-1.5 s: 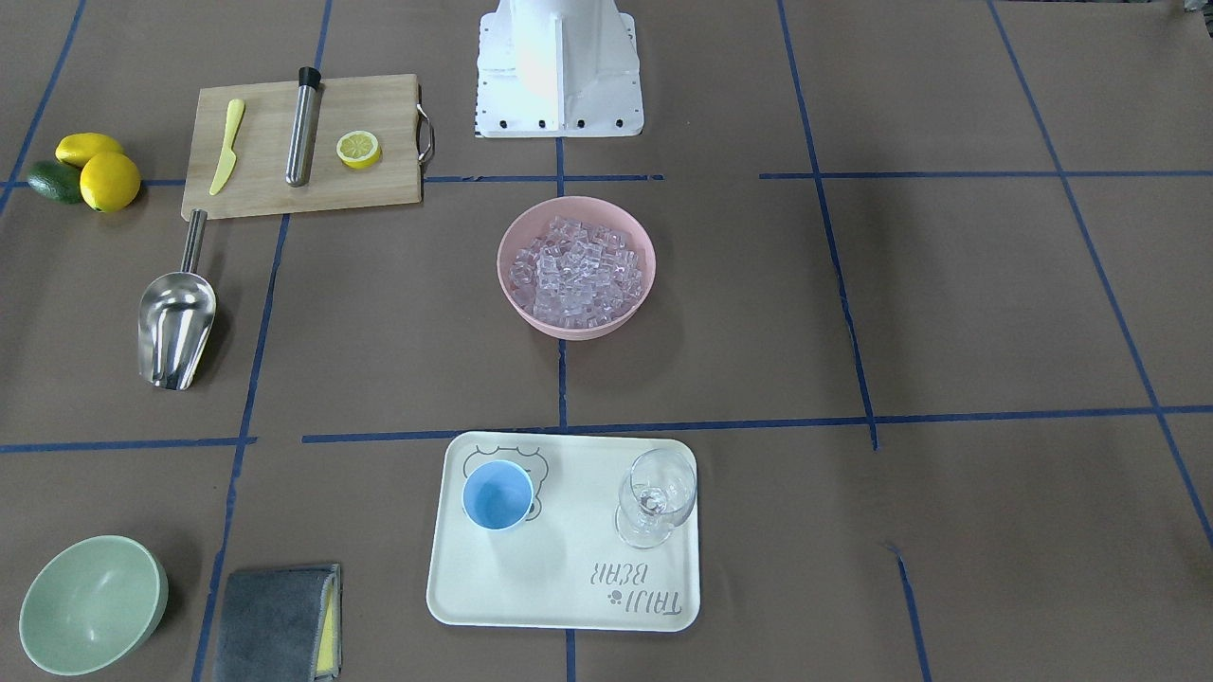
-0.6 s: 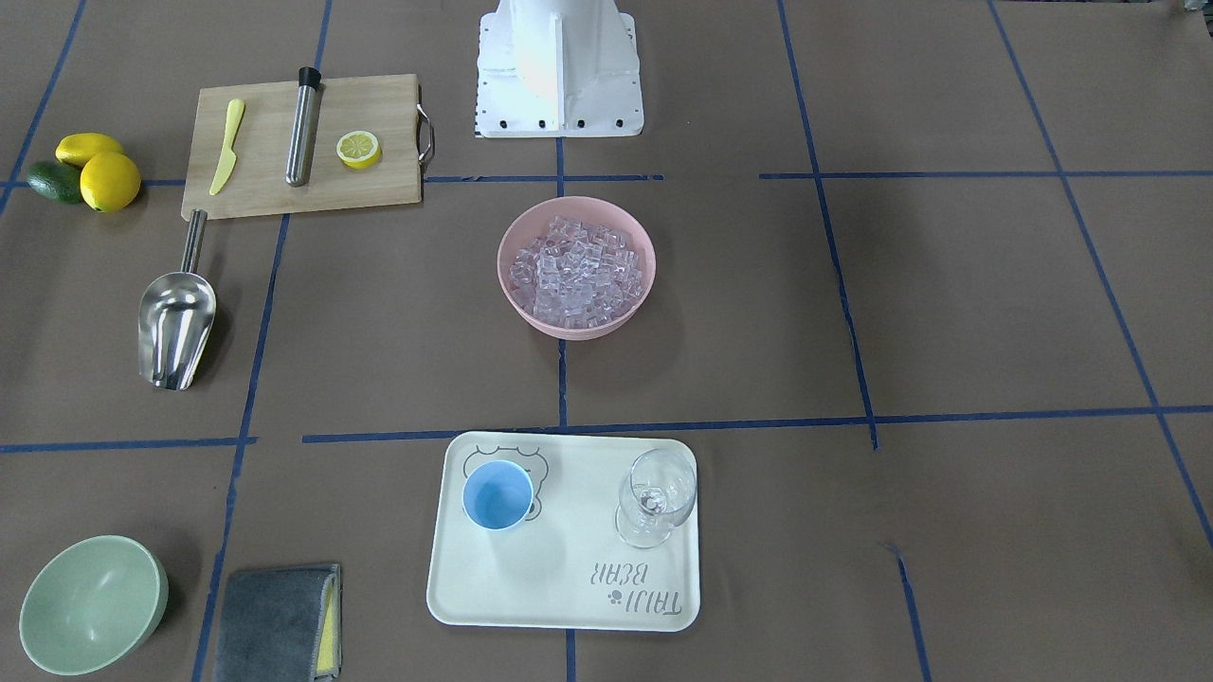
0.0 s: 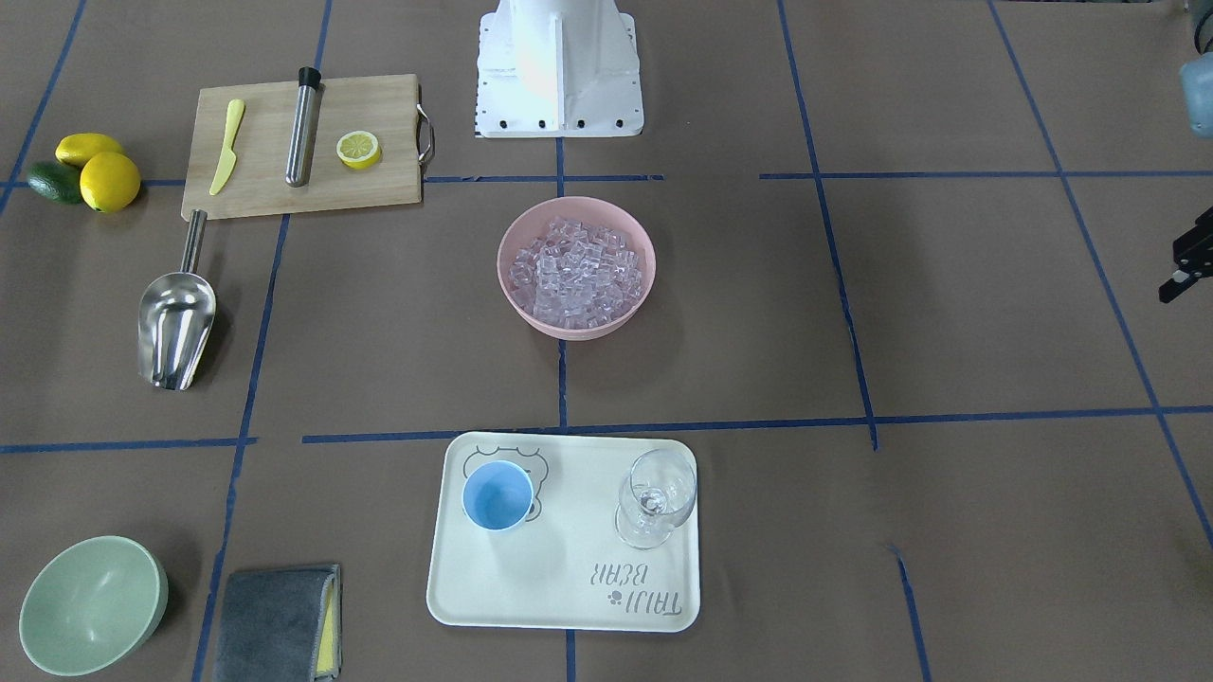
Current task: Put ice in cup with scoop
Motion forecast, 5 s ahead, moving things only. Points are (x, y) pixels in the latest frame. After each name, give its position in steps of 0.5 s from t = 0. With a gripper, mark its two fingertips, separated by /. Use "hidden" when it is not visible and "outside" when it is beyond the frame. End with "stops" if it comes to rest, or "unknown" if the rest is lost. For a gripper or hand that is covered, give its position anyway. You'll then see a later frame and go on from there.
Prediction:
robot's left gripper: (1209, 348)/(1126, 305) (1017, 364)/(952, 308) (899, 358)/(847, 299) (871, 352)/(824, 291) (802, 338)/(770, 275) (748, 335)/(728, 274) stops
robot's right gripper: outside outside (79, 293)/(7, 297) (132, 264)/(59, 268) (181, 254)/(112, 255) (205, 249)/(137, 248) (222, 258)/(153, 255) (227, 258)/(164, 254) (224, 257)/(177, 255) (226, 254)/(181, 252) (211, 251)/(180, 249)

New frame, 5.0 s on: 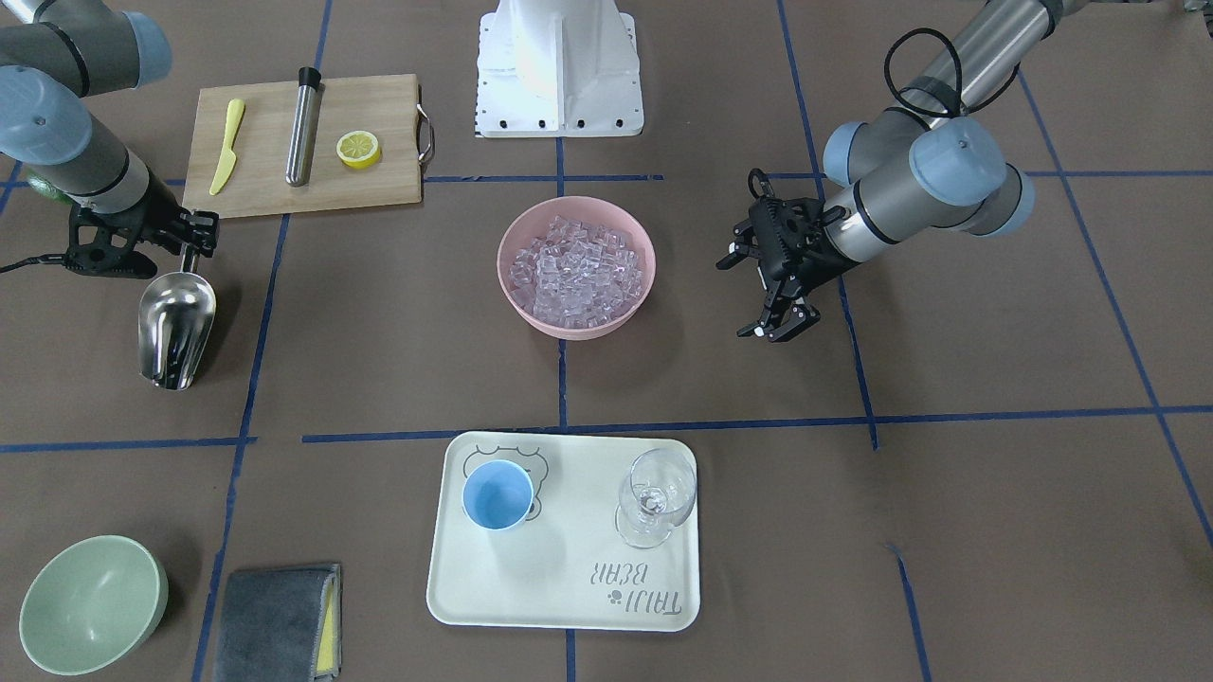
metal scoop: (178, 314) (160, 316) (142, 318) (148, 316) (178, 312) (230, 297) (328, 258) (384, 241) (405, 241) (427, 242) (445, 243)
robot's left gripper: (741, 334)/(722, 272) (740, 334)/(721, 272) (739, 333)/(720, 272) (739, 333)/(720, 272) (739, 334)/(720, 272) (738, 333)/(719, 271) (736, 332)/(717, 271) (734, 330)/(715, 268) (686, 311)/(670, 252) (658, 293)/(645, 237) (656, 292)/(643, 236)
robot's right gripper: (213, 251)/(179, 249) (203, 248)/(188, 248) (197, 246)/(180, 246) (184, 252)/(165, 258) (161, 263)/(141, 272) (172, 262)/(151, 271) (245, 223)/(232, 233) (302, 205)/(293, 215) (334, 200)/(327, 211) (342, 206)/(336, 219) (355, 215)/(349, 228)

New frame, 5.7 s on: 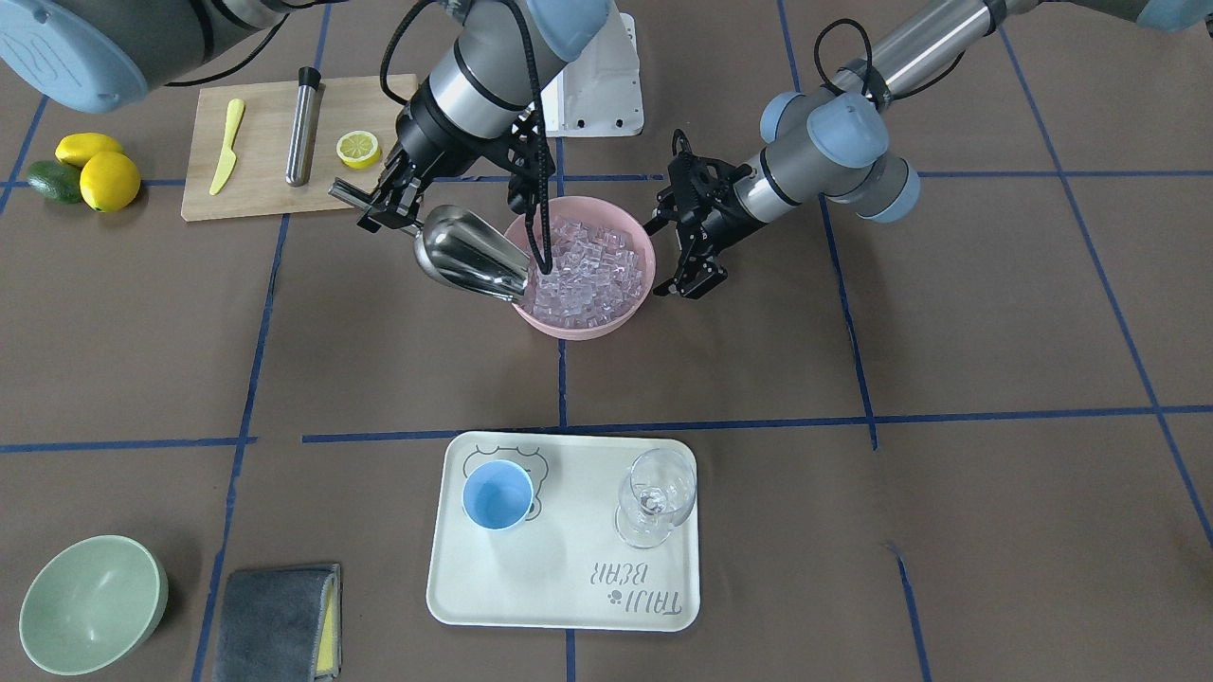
metal scoop: (457, 246) (465, 234) (473, 234) (481, 235) (491, 241) (500, 247) (508, 252) stops
robot's right gripper: (369, 213)/(365, 227) (384, 199)/(382, 213) (399, 200)/(398, 214) (411, 204)/(411, 218) (419, 207)/(419, 221) (429, 224)/(429, 238) (434, 236)/(435, 249) (433, 233)/(434, 247) (431, 240)/(432, 252) (428, 247)/(428, 259) (435, 250)/(435, 262)

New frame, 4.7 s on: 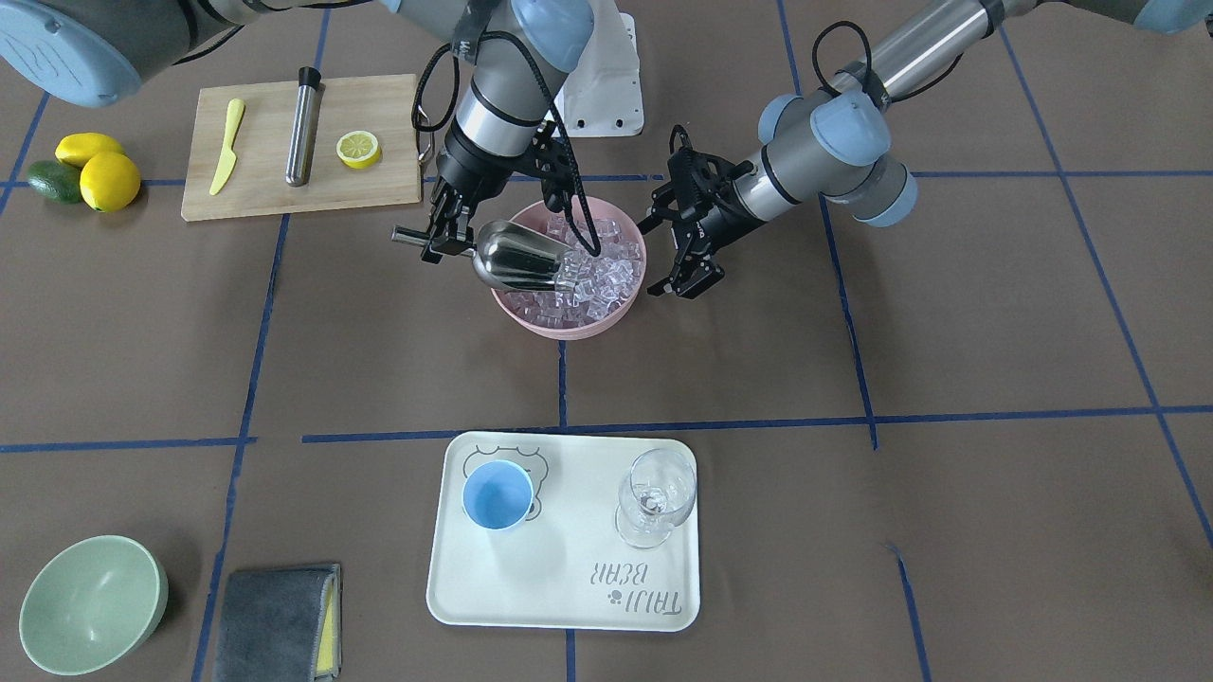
metal scoop: (510, 256) (516, 256) (522, 256) (526, 260) (528, 263) (529, 266) (532, 265) (535, 263) (539, 260) (498, 274) (440, 293)
clear ice cubes: (572, 273) (575, 272) (578, 271) (578, 272) (576, 273) (573, 273) (567, 272) (560, 271) (553, 269) (508, 284) (448, 305)
robot's left gripper: (650, 293)/(637, 237) (653, 296)/(640, 240) (654, 298)/(641, 242) (655, 298)/(641, 242) (657, 300)/(643, 244) (658, 301)/(644, 245) (659, 302)/(644, 246) (659, 303)/(644, 247) (661, 304)/(646, 248) (683, 315)/(665, 258) (787, 361)/(751, 305)
robot's right gripper: (429, 248)/(430, 260) (438, 251)/(439, 263) (443, 254)/(443, 266) (446, 262)/(446, 274) (450, 268)/(450, 280) (451, 274)/(451, 286) (451, 279)/(451, 291) (458, 277)/(458, 290) (457, 277)/(456, 290) (442, 280)/(441, 294) (370, 293)/(364, 308)

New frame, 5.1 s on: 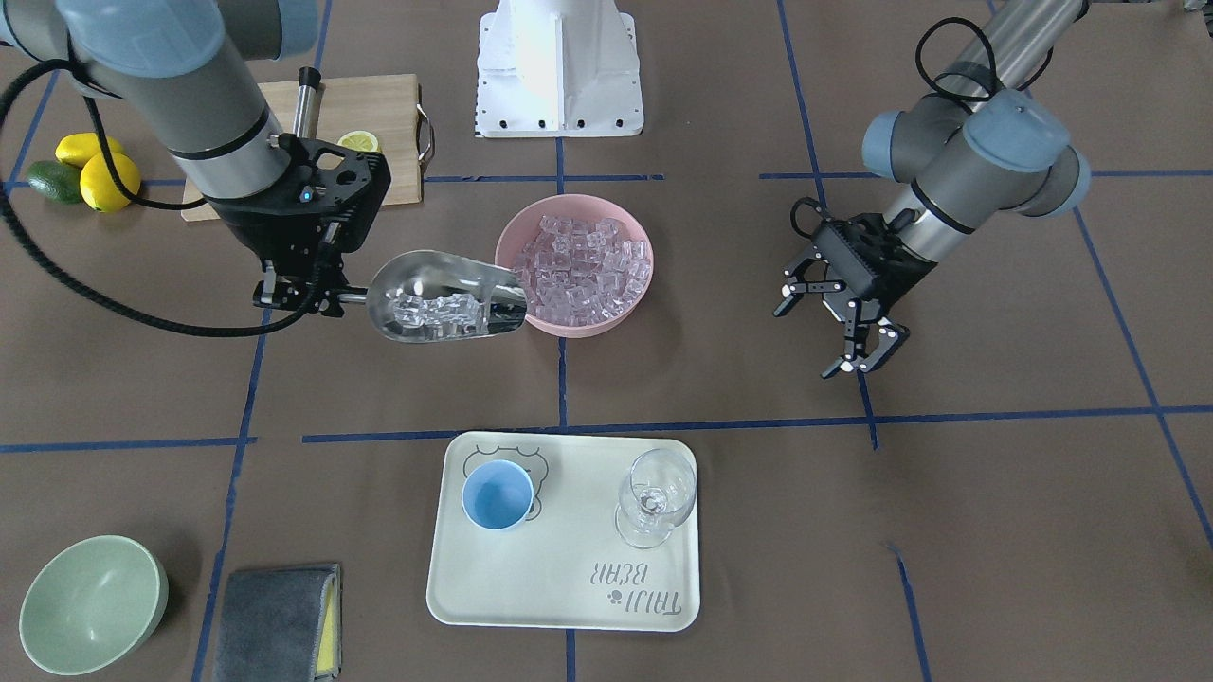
metal scoop: (428, 297) (416, 339) (404, 380) (417, 395) (434, 403) (436, 416) (437, 428) (436, 427) (432, 421) (423, 415) (398, 409)
clear ice cubes: (436, 309) (423, 351) (410, 393) (425, 408) (444, 417) (451, 436) (458, 454) (473, 473) (492, 493) (503, 504) (504, 504)
robot's left gripper: (819, 373)/(776, 318) (949, 409)/(885, 358) (1051, 413)/(974, 368) outside/(1125, 352) outside/(1161, 339) outside/(1164, 336) outside/(1163, 336) outside/(1161, 337) stops
robot's right gripper: (345, 297)/(338, 313) (298, 323)/(286, 338) (320, 346)/(307, 361) (343, 339)/(329, 352) (363, 327)/(348, 339) (359, 327)/(343, 338) (377, 340)/(361, 351) (374, 327)/(357, 338) (374, 321)/(357, 332) (373, 319)/(356, 329) (350, 313)/(331, 323)

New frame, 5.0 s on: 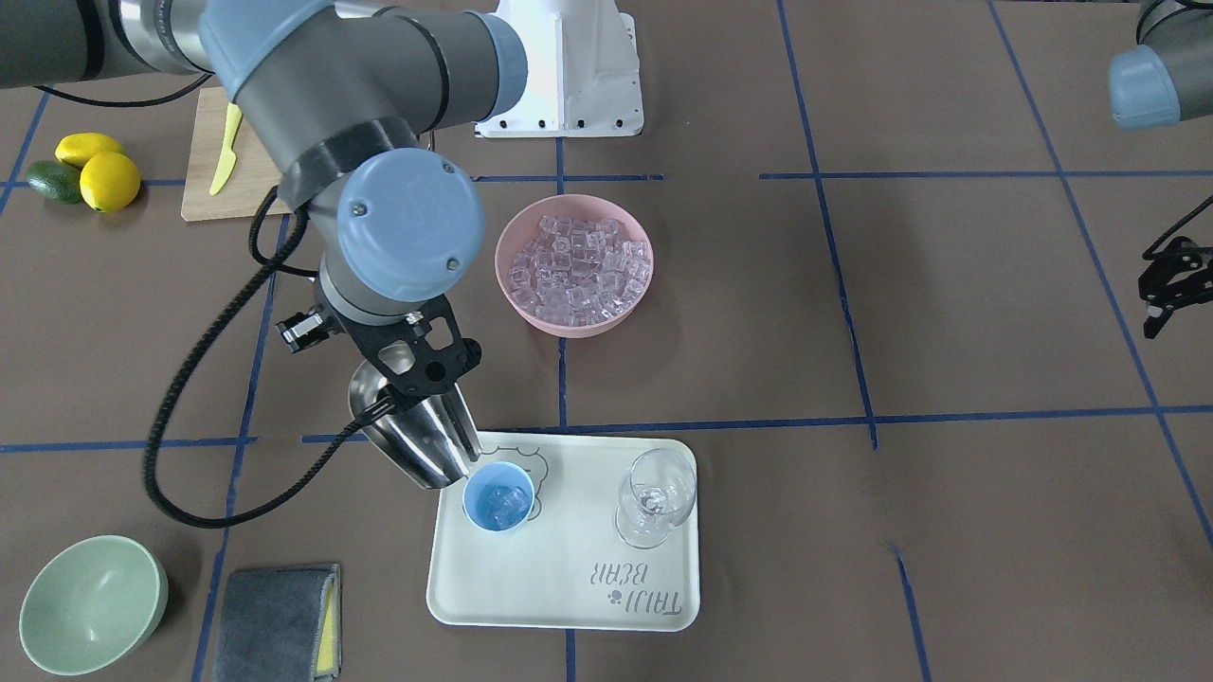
metal scoop: (407, 411) (269, 382) (131, 353) (71, 339) (77, 327) (104, 315) (125, 305) stops
robot's left gripper: outside/(1155, 333) outside/(1143, 329) outside/(1149, 326) outside/(1146, 302) outside/(1146, 300) outside/(1144, 302) outside/(1143, 304) outside/(1143, 305) outside/(1147, 305) outside/(1176, 290) outside
robot's right gripper: (355, 313)/(337, 323) (256, 315)/(234, 323) (129, 259)/(105, 263) (94, 251)/(73, 252) (128, 251)/(110, 250) (156, 239)/(139, 238) (152, 235)/(136, 234) (164, 233)/(116, 230) (128, 247)/(50, 244) outside outside

